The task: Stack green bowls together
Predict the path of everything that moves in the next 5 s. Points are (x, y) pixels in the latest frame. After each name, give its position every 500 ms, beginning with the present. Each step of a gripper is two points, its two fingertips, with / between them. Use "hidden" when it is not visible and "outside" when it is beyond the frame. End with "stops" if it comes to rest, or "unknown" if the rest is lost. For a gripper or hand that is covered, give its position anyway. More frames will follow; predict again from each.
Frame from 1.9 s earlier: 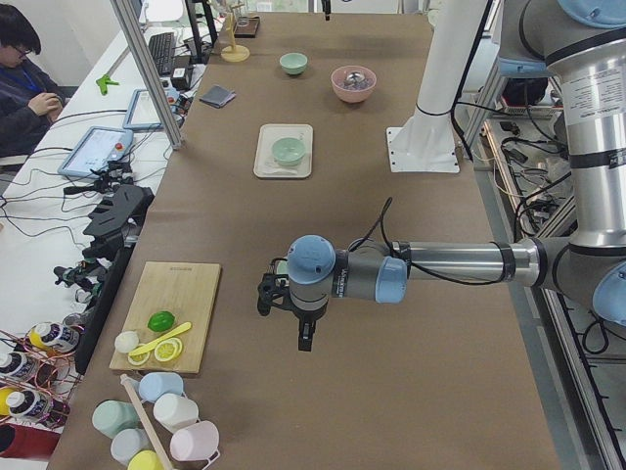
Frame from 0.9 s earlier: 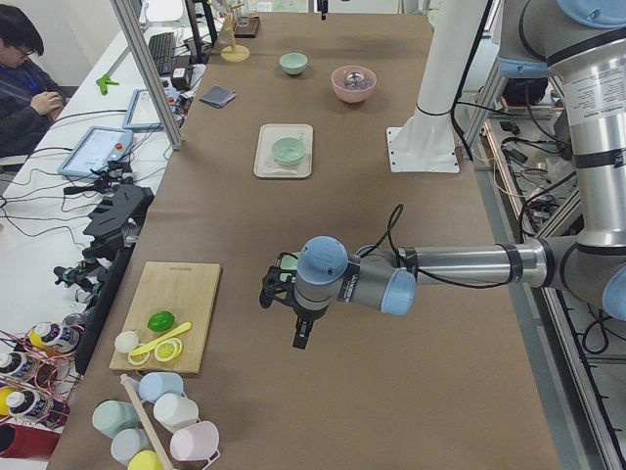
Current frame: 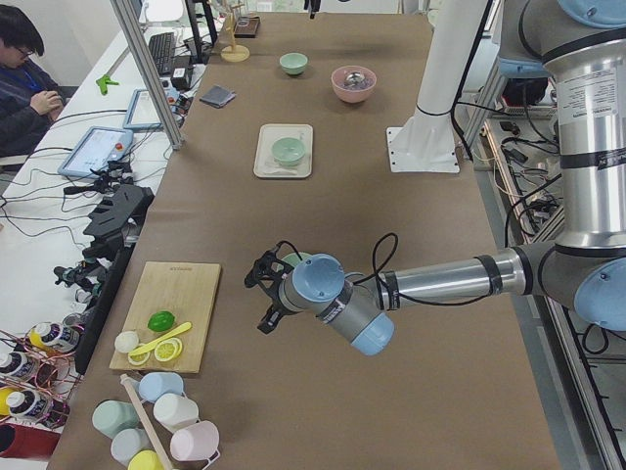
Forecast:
green bowl: (297, 273) (297, 273) (297, 273) (297, 273) (297, 274) (297, 270) (294, 228) (292, 185) (289, 152) (287, 146) (287, 145)
robot's left gripper: (265, 321)/(285, 292) (277, 310)/(289, 281) (284, 306)/(293, 280) (289, 298)/(295, 284) (292, 294)/(292, 292) (292, 291)/(293, 290) (288, 254)/(288, 252) (286, 198)/(286, 197) (286, 159)/(286, 158) (282, 151)/(282, 150) (284, 156)/(284, 155)
robot's right gripper: (312, 20)/(307, 12) (308, 29)/(305, 22) (306, 37)/(304, 29) stops

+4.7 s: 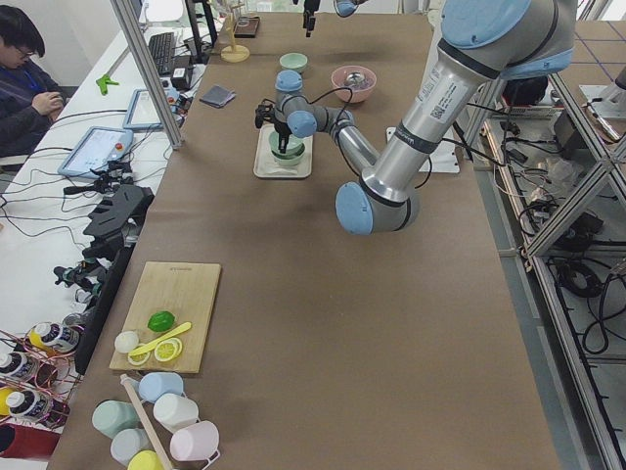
robot's left gripper: (282, 153)/(283, 152) (285, 158)/(285, 157) (285, 159)/(285, 158) (285, 160)/(285, 159) (286, 160)/(286, 159) (285, 160)/(286, 159) (285, 158)/(286, 154) (278, 163)/(285, 146) (264, 207)/(278, 188) (260, 229)/(277, 210) (259, 230)/(276, 211)
robot's right gripper: (308, 39)/(305, 30) (308, 39)/(305, 30) (308, 39)/(305, 30) (308, 39)/(305, 30) (308, 39)/(305, 30) (308, 39)/(306, 30) (308, 39)/(305, 30) (302, 40)/(299, 32) (296, 48)/(295, 39) (296, 58)/(296, 50) (297, 60)/(297, 56)

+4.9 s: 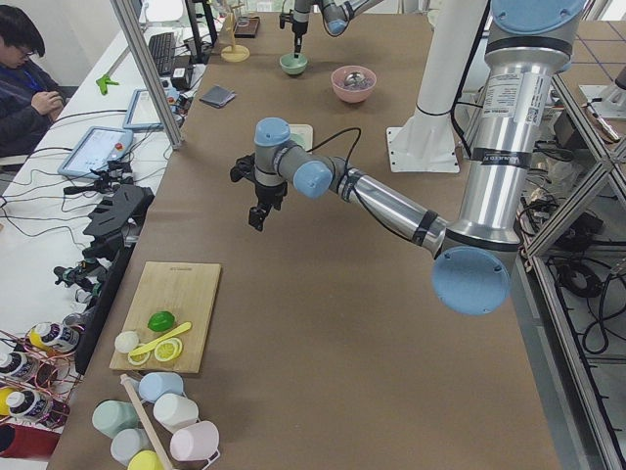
green bowl: (293, 64) (289, 64) (285, 64) (279, 64) (281, 75) (286, 90) (287, 105) (288, 120) (289, 135) (290, 139) (290, 142)
robot's left gripper: (259, 230)/(276, 211) (259, 231)/(276, 212) (257, 229)/(274, 210) (253, 256)/(267, 233) (251, 302)/(267, 273) (261, 323)/(277, 291) (274, 332)/(288, 300) (276, 335)/(290, 302) stops
robot's right gripper: (297, 60)/(297, 54) (297, 59)/(297, 58) (293, 59)/(293, 59) (281, 59)/(281, 59) (281, 59)/(281, 58) (291, 79)/(291, 79) (298, 103)/(299, 102) (292, 119)/(292, 118) (298, 129)/(299, 129) (300, 136)/(300, 135) (298, 137)/(298, 137)

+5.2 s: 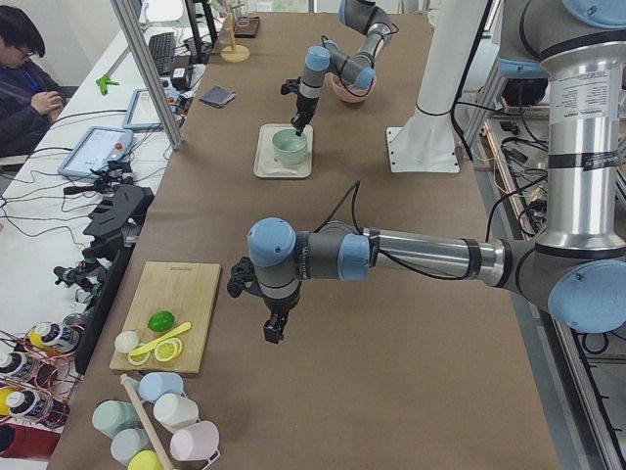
robot's left gripper: (279, 337)/(293, 304) (279, 337)/(293, 304) (280, 338)/(293, 304) (282, 339)/(295, 305) (289, 341)/(301, 307) (292, 343)/(304, 309) (292, 344)/(304, 310) (296, 350)/(307, 315) (294, 348)/(306, 314) (292, 352)/(305, 319) (294, 355)/(306, 321)
robot's right gripper: (298, 137)/(298, 137) (298, 137)/(298, 137) (293, 135)/(299, 129) (286, 111)/(293, 99) (287, 69)/(289, 57) (299, 28)/(297, 16) (325, 8)/outside (329, 8)/outside (325, 8)/outside stops

